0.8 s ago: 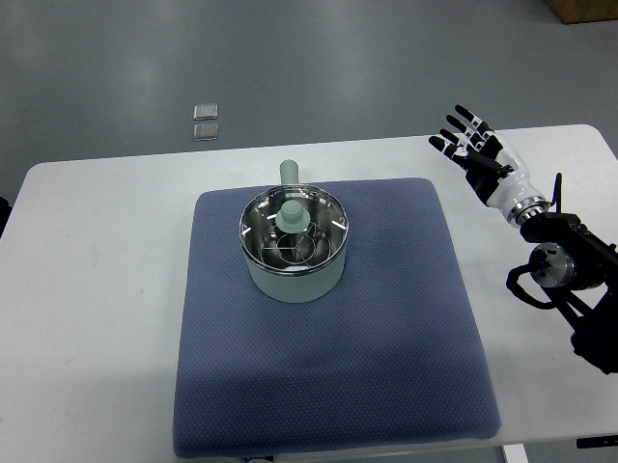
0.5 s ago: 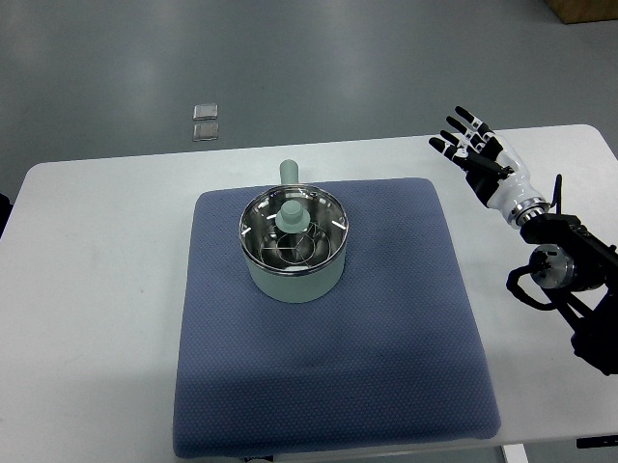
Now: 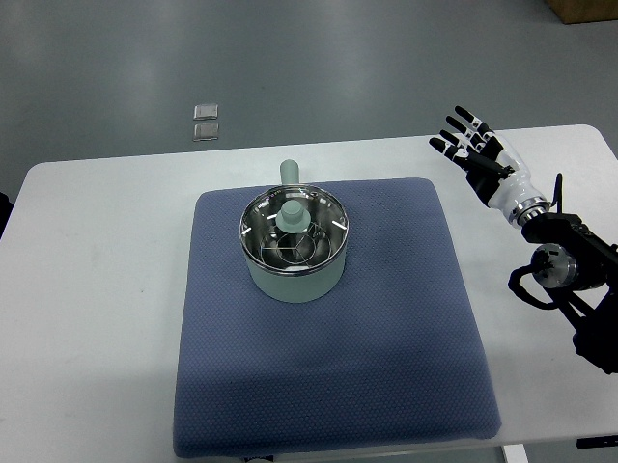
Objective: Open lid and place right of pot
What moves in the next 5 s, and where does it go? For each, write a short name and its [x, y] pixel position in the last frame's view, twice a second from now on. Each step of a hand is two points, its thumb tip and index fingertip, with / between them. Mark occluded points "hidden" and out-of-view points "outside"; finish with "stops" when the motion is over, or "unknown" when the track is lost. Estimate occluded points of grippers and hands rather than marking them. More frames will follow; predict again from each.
white and black robot hand: [431, 141]/[457, 109] [437, 128]/[462, 90] [404, 114]/[407, 42] [327, 160]/[273, 79] [304, 208]/[238, 164] [313, 214]/[261, 189] [314, 216]/[270, 197] [308, 217]/[267, 201] [309, 218]/[271, 204] [311, 220]/[276, 207] [306, 220]/[273, 209]

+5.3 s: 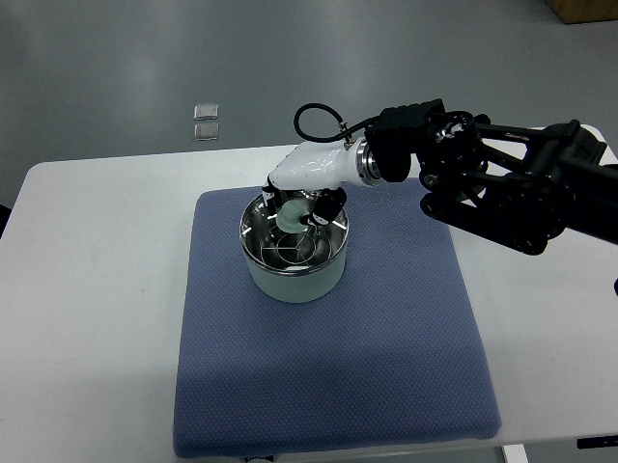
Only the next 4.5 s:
glass lid with green knob: [294, 229] [294, 229] [294, 228] [296, 223] [298, 219] [310, 204] [372, 198] [412, 224] [402, 254] [400, 259]
white and black robot hand: [303, 220]/[271, 210] [301, 221]/[270, 212] [301, 219]/[271, 210] [302, 214]/[274, 207] [304, 209]/[276, 203] [316, 194]/[290, 189] [380, 189]/[355, 181] [424, 217]/[394, 201] [422, 249]/[375, 214] [432, 175]/[410, 115]

